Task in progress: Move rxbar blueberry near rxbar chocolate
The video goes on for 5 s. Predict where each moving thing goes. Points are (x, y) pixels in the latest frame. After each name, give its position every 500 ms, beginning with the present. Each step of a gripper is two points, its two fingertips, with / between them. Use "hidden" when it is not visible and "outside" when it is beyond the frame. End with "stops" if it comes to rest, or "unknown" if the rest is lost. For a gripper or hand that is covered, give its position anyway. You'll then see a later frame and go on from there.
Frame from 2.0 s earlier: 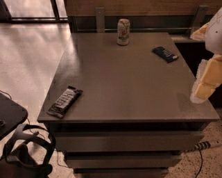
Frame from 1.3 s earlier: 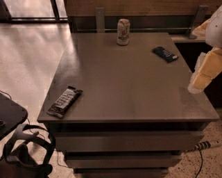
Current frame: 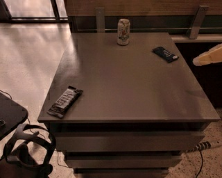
robot gripper: (195, 62)/(221, 33) (193, 60)/(220, 32) (182, 53)/(214, 26) (170, 51)/(199, 28) (159, 51)/(186, 32) (155, 54)/(180, 37) (154, 56)/(178, 41) (158, 59)/(182, 47) (160, 60)/(182, 50) (161, 60)/(180, 51) (161, 60)/(180, 51)

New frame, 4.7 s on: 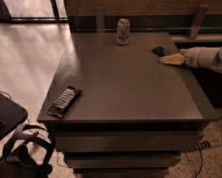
robot gripper: (161, 60)/(180, 51) (161, 60)/(180, 51) (161, 60)/(180, 51) (161, 60)/(180, 51) (161, 59)/(180, 51) (161, 59)/(182, 50) (161, 60)/(184, 48) (161, 61)/(187, 46) (163, 60)/(190, 44) (162, 62)/(186, 46) (161, 64)/(182, 48)

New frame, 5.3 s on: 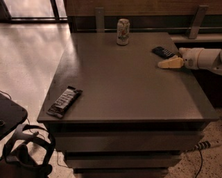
blue rxbar blueberry bar: (165, 55) (165, 55) (163, 55) (162, 55) (163, 52) (167, 46) (172, 39) (168, 42) (155, 55) (136, 65) (121, 70)
robot gripper: (160, 65)/(180, 50) (159, 62)/(174, 51) (160, 60)/(170, 52) (162, 58)/(168, 52) (163, 56)/(169, 49) (170, 50)/(172, 42) (175, 43)/(180, 34) (171, 48)/(176, 37) (158, 62)/(163, 50) (139, 72)/(144, 59) (124, 77)/(129, 64)

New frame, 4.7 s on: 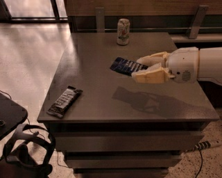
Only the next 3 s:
blue rxbar blueberry bar: (130, 68) (117, 71) (104, 73) (95, 78) (97, 87) (98, 94) (100, 94)
robot gripper: (133, 76)/(138, 62) (120, 78)/(125, 64) (107, 80)/(112, 67) (98, 85)/(104, 71) (98, 93)/(103, 80) (98, 98)/(103, 85) (98, 96)/(104, 83)

